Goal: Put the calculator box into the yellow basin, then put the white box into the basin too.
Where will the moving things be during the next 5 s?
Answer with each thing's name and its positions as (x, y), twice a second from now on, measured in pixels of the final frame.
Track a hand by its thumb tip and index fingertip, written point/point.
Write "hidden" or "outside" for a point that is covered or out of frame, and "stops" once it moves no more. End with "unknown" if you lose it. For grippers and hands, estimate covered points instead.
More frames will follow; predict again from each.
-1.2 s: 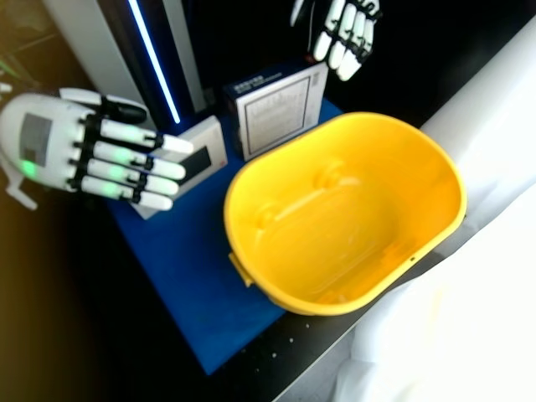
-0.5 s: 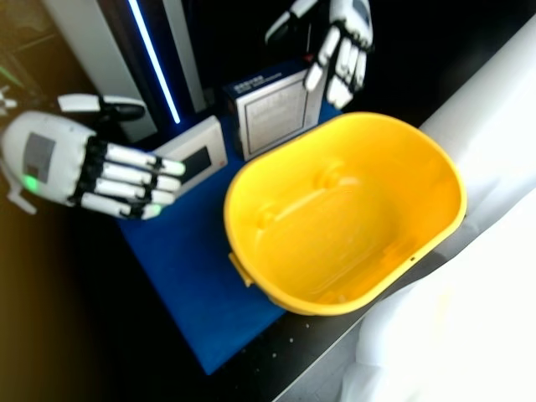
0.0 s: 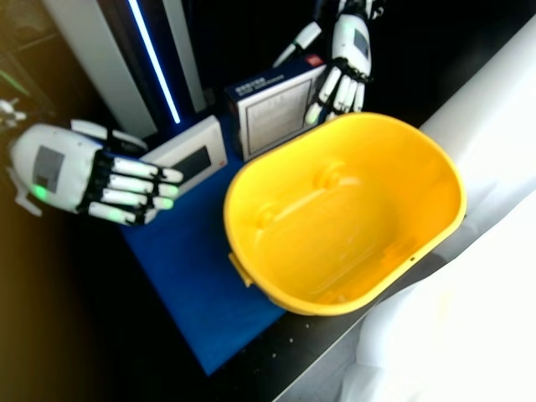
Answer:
blue and white calculator box: (277, 110) (278, 95) (291, 55) (312, 44) (332, 94) (352, 144) (368, 185) (380, 206) (388, 209) stops
white box with gray rectangle: (177, 166) (173, 154) (179, 136) (184, 125) (187, 129) (189, 133) (191, 134) (192, 126) (194, 108) (195, 90) (194, 79)
left robot hand: (149, 149)/(183, 177) (145, 149)/(171, 161) (147, 130)/(175, 141) (151, 120)/(180, 129) (154, 123)/(183, 133) (158, 126)/(185, 136) (160, 127)/(187, 137) (160, 119)/(187, 128) (161, 100)/(187, 108) (156, 76)/(183, 81) (144, 55)/(176, 63)
right robot hand: (274, 67)/(309, 122) (300, 49)/(301, 101) (319, 14)/(322, 49) (342, 13)/(352, 31) (359, 47)/(374, 82) (376, 80)/(395, 133) (376, 123)/(428, 180) (378, 142)/(476, 193) (397, 117)/(534, 155) (434, 90)/(534, 96) (496, 63)/(534, 50)

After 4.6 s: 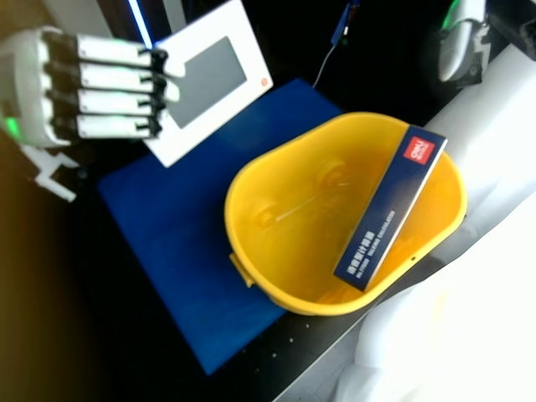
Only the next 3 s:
white box with gray rectangle: (198, 81) (193, 78) (187, 79) (258, 126) (307, 140) (320, 164) (306, 199)
left robot hand: (156, 66)/(185, 70) (141, 52)/(173, 61) (123, 38)/(159, 52) (208, 95)/(248, 105) (271, 120)/(311, 129) (310, 130)/(366, 129) (322, 134)/(405, 118)
right robot hand: (446, 80)/(534, 84) (508, 59)/(534, 42) (524, 55)/(534, 33) (520, 57)/(534, 33) (519, 59)/(534, 36) (517, 61)/(534, 38) (515, 62)/(534, 38)

